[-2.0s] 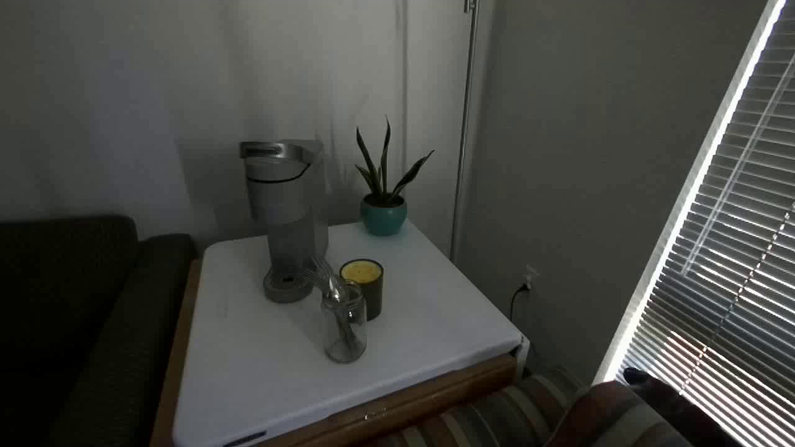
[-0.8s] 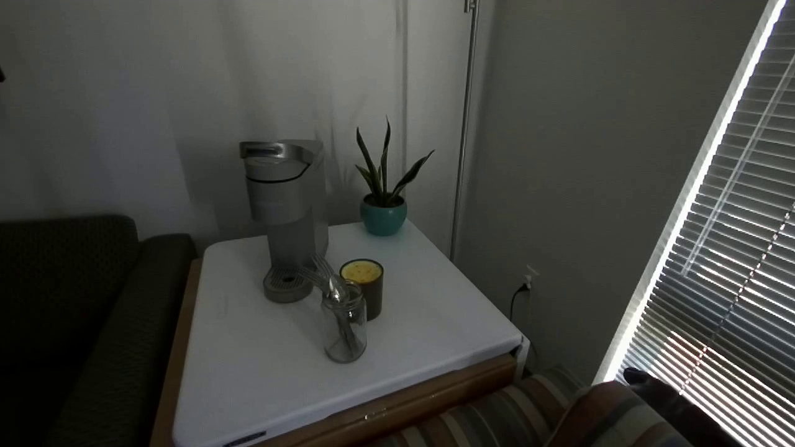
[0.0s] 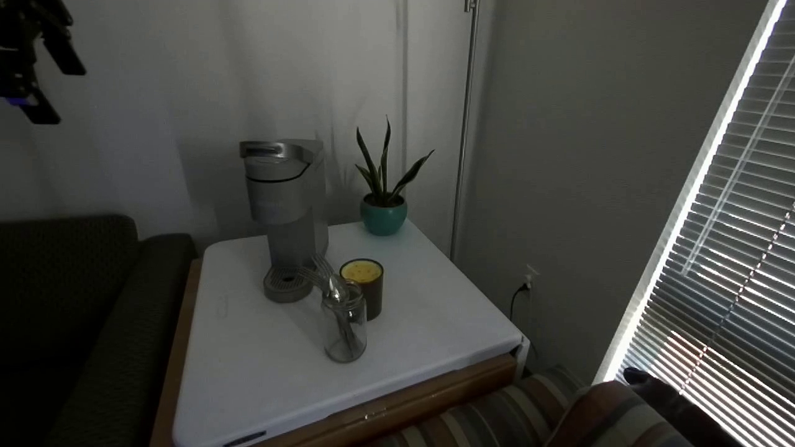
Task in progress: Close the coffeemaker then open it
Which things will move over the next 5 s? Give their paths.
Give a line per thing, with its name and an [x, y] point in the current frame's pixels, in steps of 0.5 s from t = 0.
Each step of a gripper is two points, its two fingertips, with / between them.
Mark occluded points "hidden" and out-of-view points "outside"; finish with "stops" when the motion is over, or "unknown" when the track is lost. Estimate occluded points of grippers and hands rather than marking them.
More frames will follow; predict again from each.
gripper: [50, 122]/[72, 77] [138, 118]/[152, 73] [140, 123]/[150, 81] [182, 125]/[190, 93] [226, 111]/[244, 74] [232, 117]/[253, 80] [248, 120]/[264, 82] [264, 139]/[273, 120] [275, 133]/[275, 133] [267, 139]/[268, 138] [246, 137]/[246, 137]

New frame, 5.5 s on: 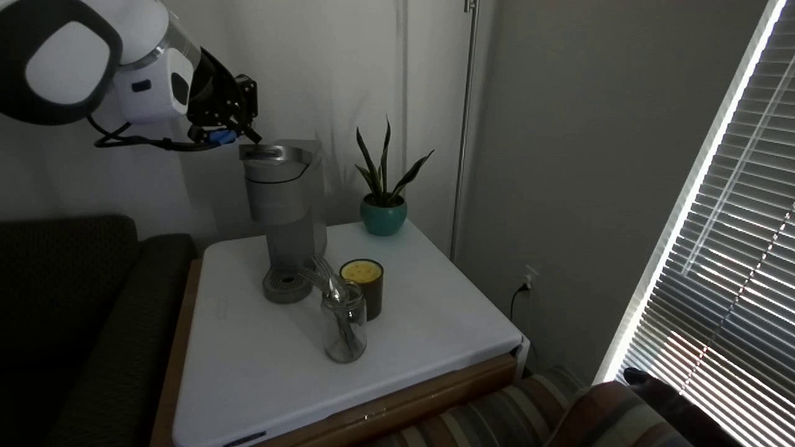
gripper: [255, 137]/[255, 137] [251, 141]/[251, 141] [254, 148]/[254, 147] [255, 160]/[255, 160] [254, 168]/[254, 167] [263, 145]/[263, 145] [277, 100]/[277, 100] [256, 105]/[256, 105] [254, 131]/[255, 131] [256, 145]/[256, 144] [253, 146]/[253, 146]

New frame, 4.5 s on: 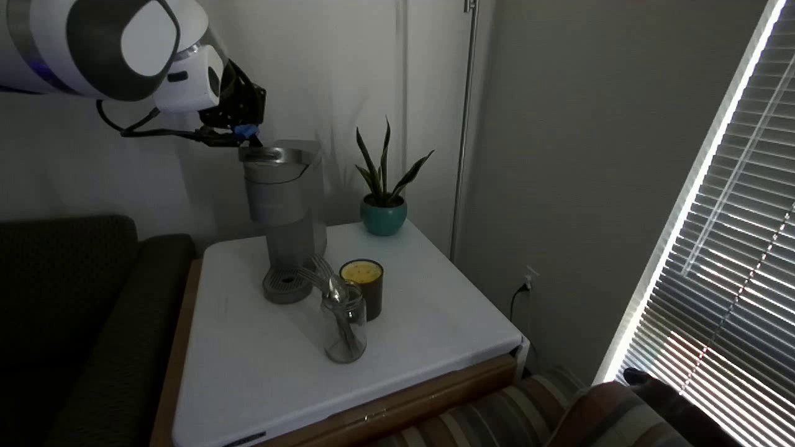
gripper: [256, 145]/[256, 144] [253, 146]/[253, 146] [249, 145]/[250, 145] [251, 150]/[251, 150] [252, 163]/[253, 163] [257, 163]/[258, 162] [272, 163]/[272, 163] [271, 157]/[271, 156] [266, 145]/[266, 145] [277, 141]/[278, 141] [279, 116]/[279, 116]

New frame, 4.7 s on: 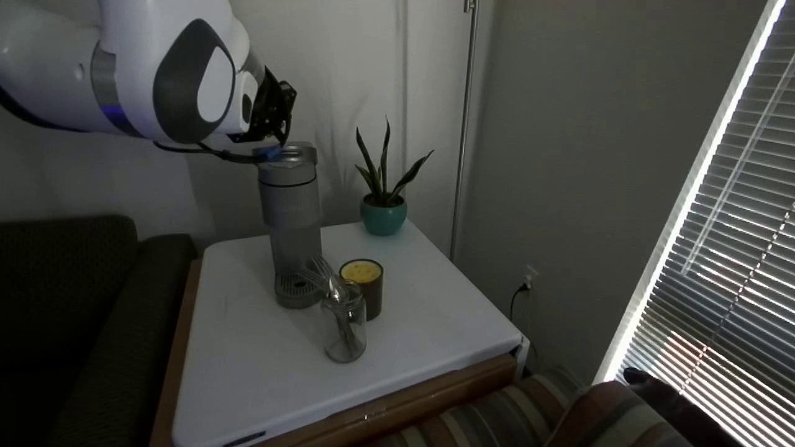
gripper: [278, 135]/[278, 134] [284, 117]/[284, 116] [292, 129]/[292, 129] [289, 143]/[290, 143] [287, 146]/[287, 146] [285, 152]/[285, 152] [274, 180]/[274, 180] [256, 205]/[257, 204] [283, 166]/[283, 166] [288, 130]/[288, 129] [282, 134]/[282, 134]

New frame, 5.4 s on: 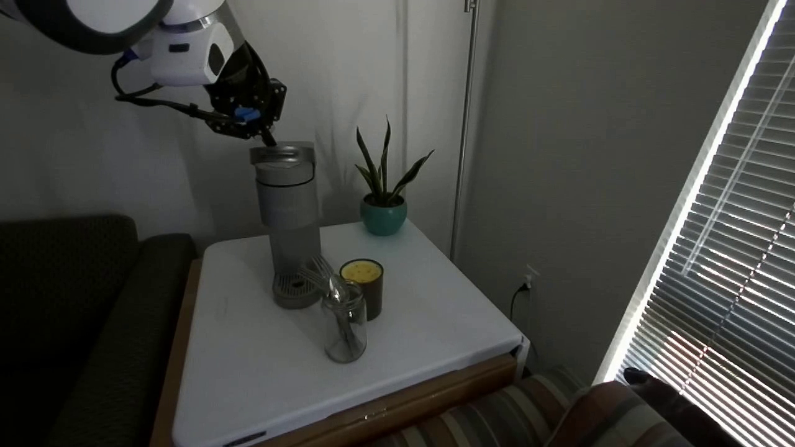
gripper: [271, 144]/[271, 144] [274, 146]/[274, 146] [283, 144]/[284, 143] [292, 140]/[292, 139] [289, 142]/[289, 142] [279, 145]/[279, 145] [286, 141]/[287, 141] [294, 136]/[295, 135] [289, 146]/[290, 145] [285, 148]/[285, 148] [272, 169]/[272, 169]

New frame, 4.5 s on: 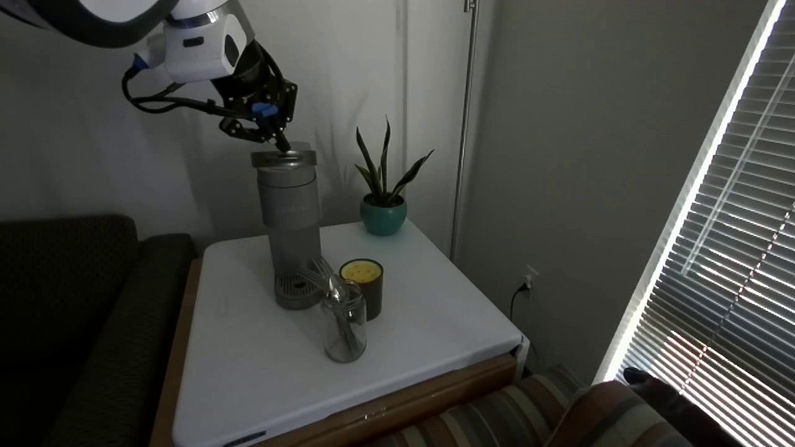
gripper: [285, 148]/[285, 148] [270, 172]/[270, 172] [259, 174]/[260, 174] [262, 173]/[262, 173] [270, 157]/[270, 157] [276, 159]/[276, 159] [262, 183]/[262, 183] [248, 234]/[248, 234] [252, 237]/[252, 237] [255, 216]/[256, 216] [255, 183]/[255, 183]

